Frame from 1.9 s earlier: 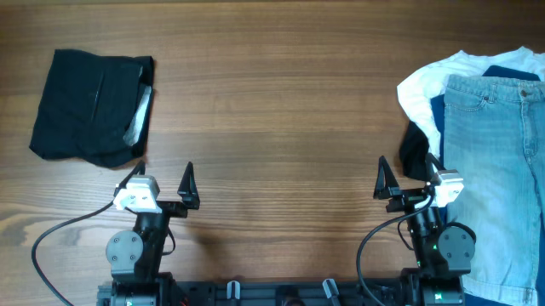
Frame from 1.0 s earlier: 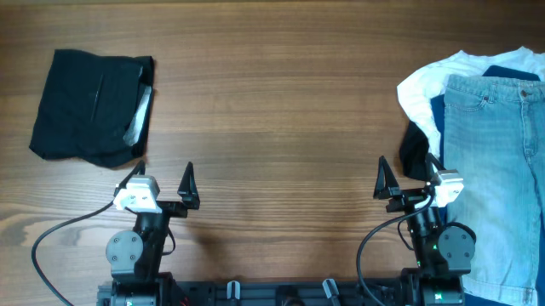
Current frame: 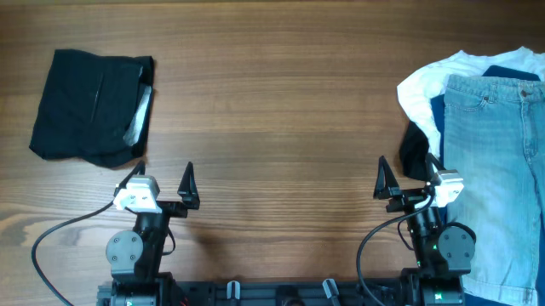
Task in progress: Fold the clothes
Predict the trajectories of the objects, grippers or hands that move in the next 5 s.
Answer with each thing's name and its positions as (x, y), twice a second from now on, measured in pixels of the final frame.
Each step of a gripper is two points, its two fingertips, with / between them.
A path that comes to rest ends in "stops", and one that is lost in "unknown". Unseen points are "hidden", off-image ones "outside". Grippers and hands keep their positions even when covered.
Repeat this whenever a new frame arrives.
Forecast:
robot's left gripper: (144, 163)/(188, 165) (144, 163)/(188, 164) (153, 159)/(197, 166) (142, 134)/(187, 131) (148, 115)/(191, 108) stops
robot's right gripper: (383, 158)/(424, 155) (383, 158)/(424, 155) (383, 156)/(417, 149) (368, 122)/(399, 125) (388, 62)/(423, 76) (445, 97)/(469, 115) (446, 110)/(462, 121) (457, 108)/(472, 115) (453, 102)/(473, 110) (447, 110)/(464, 119) (459, 117)/(475, 124)

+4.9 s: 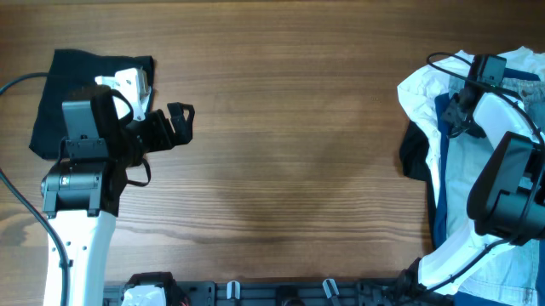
light blue denim shorts: (502, 189) (502, 189) (415, 168) (328, 148) (258, 132) (258, 132) (258, 132) (224, 128) (220, 129) stops
folded black garment: (93, 107) (93, 107) (93, 107) (93, 107) (93, 107) (93, 107) (93, 107) (74, 105) (69, 105) stops
robot's left gripper: (150, 116)/(192, 109) (150, 116)/(192, 109) (149, 113)/(192, 107) (135, 104)/(181, 98) (174, 111)/(211, 106) (180, 110)/(217, 105) (207, 108)/(207, 108) (157, 110)/(157, 110) (161, 113)/(162, 112) (147, 100)/(155, 95) (143, 108)/(158, 100)
robot's right gripper: (458, 119)/(473, 126) (461, 119)/(461, 119) (470, 51)/(470, 51) (237, 116)/(271, 98) (348, 94)/(384, 99) (346, 129)/(367, 133) (344, 123)/(365, 127) (337, 134)/(360, 140) (312, 132)/(328, 133) (318, 143)/(318, 143) (332, 125)/(349, 125)

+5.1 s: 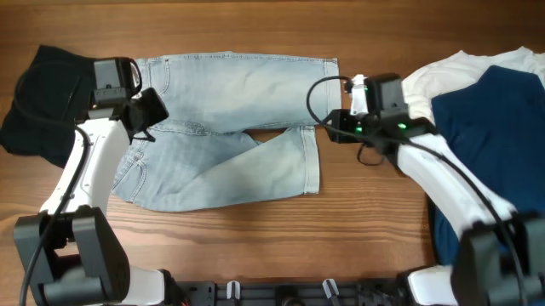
light blue denim shorts: (218, 130) (218, 130) (221, 130) (242, 133) (247, 133) (250, 131) (267, 126) (274, 124) (274, 124) (270, 126) (262, 128)
robot's left gripper: (144, 113)/(159, 106) (145, 121)/(160, 114) (144, 121)/(161, 113) (142, 123)/(163, 112) (145, 141)/(165, 131) (143, 155)/(165, 144) (140, 159)/(167, 146) (159, 190)/(179, 177) (180, 187)/(181, 187) (170, 188)/(171, 188) (168, 194)/(168, 194)
robot's right gripper: (325, 123)/(343, 123) (299, 121)/(314, 119) (317, 125)/(317, 125) (351, 127)/(379, 133) (350, 162)/(369, 167) (352, 133)/(353, 133) (386, 128)/(398, 136) (385, 150)/(402, 159) (375, 180)/(394, 193) (375, 183)/(387, 194) (376, 191)/(376, 191)

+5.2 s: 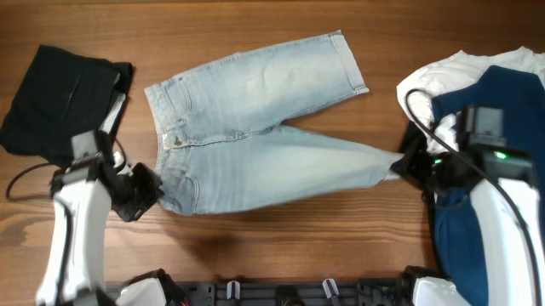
light blue denim shorts: (260, 128) (272, 142) (259, 138) (258, 138) (257, 138) (258, 136) (262, 132) (257, 125) (251, 121) (246, 119) (244, 117)
robot's left gripper: (160, 193)/(160, 193) (150, 199)/(150, 199) (138, 170)/(138, 170) (149, 165)/(150, 164) (150, 165)/(150, 165) (150, 165)/(150, 165) (145, 162)/(145, 162) (137, 139)/(138, 139) (137, 133)/(138, 132) (129, 139)/(144, 124) (131, 158)/(146, 145)
robot's right gripper: (394, 167)/(395, 167) (423, 136)/(423, 136) (401, 90)/(402, 90) (360, 158)/(374, 166) (351, 172)/(363, 178) (351, 173)/(351, 174) (371, 106)/(371, 106) (366, 97)/(366, 98) (355, 95)/(355, 95) (344, 91)/(361, 106) (352, 122)/(373, 133)

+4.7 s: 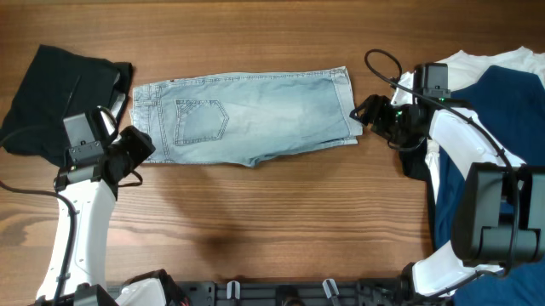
light blue denim shorts: (244, 117) (244, 117) (249, 118) (270, 118) (280, 118) (279, 125) (274, 133) (274, 133) (255, 132) (228, 130) (240, 122)
robot's left gripper: (134, 148)/(147, 136) (139, 164)/(151, 154) (137, 168)/(157, 152) (141, 138)/(168, 118) (169, 136)/(180, 128) (184, 160)/(185, 160) (155, 176)/(176, 155) (179, 152)/(193, 143) (178, 166)/(180, 165) (146, 114)/(147, 113) (185, 98)/(187, 97)
robot's right gripper: (353, 115)/(371, 128) (343, 125)/(357, 131) (350, 136)/(351, 136) (370, 128)/(385, 138) (379, 99)/(390, 105) (338, 122)/(347, 124) (337, 141)/(338, 142) (337, 141)/(338, 141) (338, 143)/(338, 143) (348, 139)/(348, 139) (325, 134)/(326, 134)

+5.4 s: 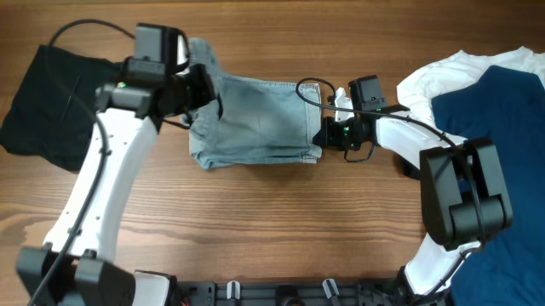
light blue denim shorts: (250, 116) (262, 122) (261, 120) (260, 120) (259, 120) (260, 120) (260, 120) (268, 122) (282, 126) (288, 127) (293, 129)
robot's left gripper: (207, 88)/(209, 88) (262, 99)/(270, 97) (239, 106)/(261, 101) (192, 114)/(216, 105) (191, 115)/(217, 106) (191, 116)/(216, 107) (191, 116)/(217, 107) (190, 115)/(217, 106) (190, 115)/(217, 105) (188, 119)/(219, 109) (209, 126)/(239, 115)
robot's right gripper: (314, 142)/(315, 142) (314, 142)/(314, 142) (317, 148)/(320, 149) (294, 133)/(308, 131) (286, 122)/(295, 120) (295, 124)/(296, 124) (295, 124)/(313, 124) (292, 138)/(292, 138) (322, 119)/(323, 119) (342, 132)/(361, 137) (330, 136)/(330, 136)

